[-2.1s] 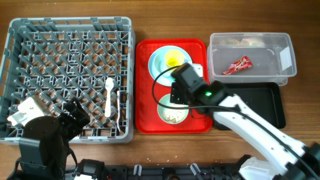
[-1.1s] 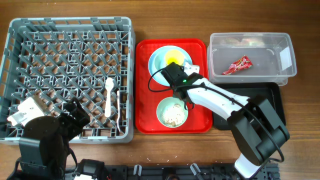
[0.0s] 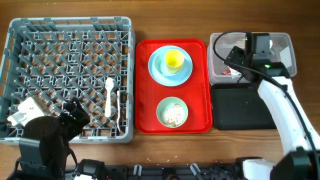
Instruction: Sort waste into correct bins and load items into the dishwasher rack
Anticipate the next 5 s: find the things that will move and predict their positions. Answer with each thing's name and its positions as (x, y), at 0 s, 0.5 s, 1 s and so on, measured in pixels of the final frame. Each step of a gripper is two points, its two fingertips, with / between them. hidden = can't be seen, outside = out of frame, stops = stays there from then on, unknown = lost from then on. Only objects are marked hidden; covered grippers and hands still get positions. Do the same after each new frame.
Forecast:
mint green bowl: (172, 112) (172, 112) (176, 109) (195, 96) (196, 93) (194, 96) (192, 103) stops
rice and food scraps: (174, 115) (174, 115) (178, 112) (195, 100) (197, 98) hidden hidden (194, 110) stops
robot's right gripper: (232, 56)/(251, 66) (184, 96)/(184, 96) (178, 110)/(179, 110) (203, 92)/(207, 93) (182, 99)/(192, 98) (178, 106)/(185, 105) (176, 108)/(179, 108) (177, 108)/(177, 108) (178, 110)/(179, 109) (178, 105)/(178, 104) (179, 107)/(179, 107)

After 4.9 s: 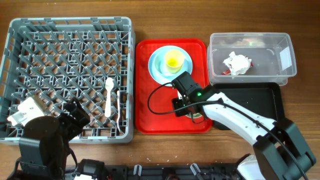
mint green bowl: (193, 103) (193, 104) (230, 102) (236, 99) (242, 96) (246, 94) (245, 95) (235, 103) (213, 100) (163, 111) (163, 111)
rice and food scraps: (194, 107) hidden (232, 103) (238, 107) (243, 110) (247, 113) (247, 113) (247, 113) (247, 112) stops
robot's right gripper: (178, 107)/(179, 107) (180, 106)/(180, 106) (221, 99)/(221, 99) (237, 90)/(237, 90) (251, 93)/(251, 93) (254, 90)/(254, 90) (253, 91)/(253, 91) (245, 99)/(245, 99) (211, 97)/(212, 97) (149, 113)/(150, 113) (165, 92)/(189, 89)

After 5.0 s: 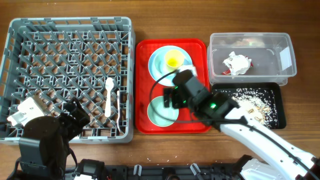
mint green bowl: (163, 111) (163, 111) (163, 111) (163, 111) (163, 111) (163, 111) (163, 111) (163, 111) (162, 107) (139, 30) (100, 39)
robot's left gripper: (49, 118)/(76, 99) (49, 118)/(76, 99) (48, 117)/(75, 97) (85, 97)/(96, 92) (135, 104)/(139, 103) (151, 109)/(155, 108) (158, 103)/(162, 103) (173, 109)/(181, 111) (176, 109)/(176, 109) (143, 26)/(143, 26) (91, 30)/(91, 30)
robot's right gripper: (165, 92)/(189, 89) (178, 84)/(204, 84) (178, 84)/(204, 84) (178, 84)/(204, 84) (178, 84)/(204, 84) (183, 80)/(208, 81) (248, 82)/(273, 85) (240, 107)/(267, 112) (239, 114)/(267, 120) stops

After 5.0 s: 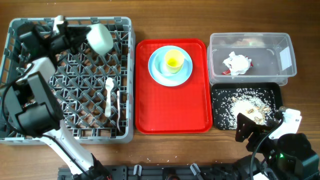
mint green bowl: (100, 39) (97, 46) (97, 48) (97, 48) (97, 48) (98, 48) hidden hidden (97, 52) stops
yellow cup: (174, 60) (174, 60) (174, 60) (174, 60) (174, 60) (174, 60) (174, 60) (174, 60) (174, 60) (163, 50) (128, 61)
robot's left gripper: (91, 30)/(91, 30) (65, 37)/(54, 22) (107, 21)/(100, 2) (115, 24)/(130, 19) (95, 46)/(95, 46) (94, 26)/(94, 26) (97, 45)/(97, 45) (146, 42)/(160, 43) (181, 62)/(188, 64) (175, 51)/(175, 51) (112, 62)/(112, 62)

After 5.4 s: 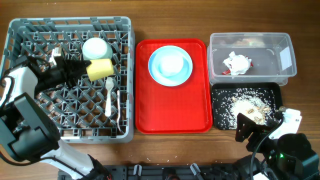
yellow cup: (100, 69) (90, 73) (89, 79) (89, 80) (88, 81) (87, 82) hidden (87, 82) stops
light blue bowl: (170, 63) (170, 63) (170, 63) (170, 63) (170, 63) (170, 63) (170, 63) (170, 63) (170, 63) (162, 61) (150, 67)
robot's left gripper: (91, 63)/(91, 63) (85, 76)/(85, 68) (63, 79)/(68, 60) (94, 66)/(94, 66) (88, 77)/(88, 77) (84, 73)/(85, 72) (141, 69)/(142, 69) (153, 52)/(160, 51) (182, 61)/(187, 62) (180, 67)/(180, 67) (145, 57)/(145, 57)

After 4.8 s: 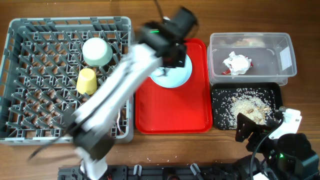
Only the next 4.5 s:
light blue bowl: (156, 60) (142, 78) (128, 96) (114, 114) (109, 115) (109, 115) (110, 115) (108, 116) stops
robot's left gripper: (173, 61)/(173, 61) (136, 71)/(136, 71) (114, 97)/(114, 97) (102, 106)/(101, 91) (87, 93)/(94, 84) (105, 104)/(105, 104) (112, 112)/(112, 112) (97, 120)/(97, 120) (105, 107)/(105, 107) (92, 117)/(92, 117)

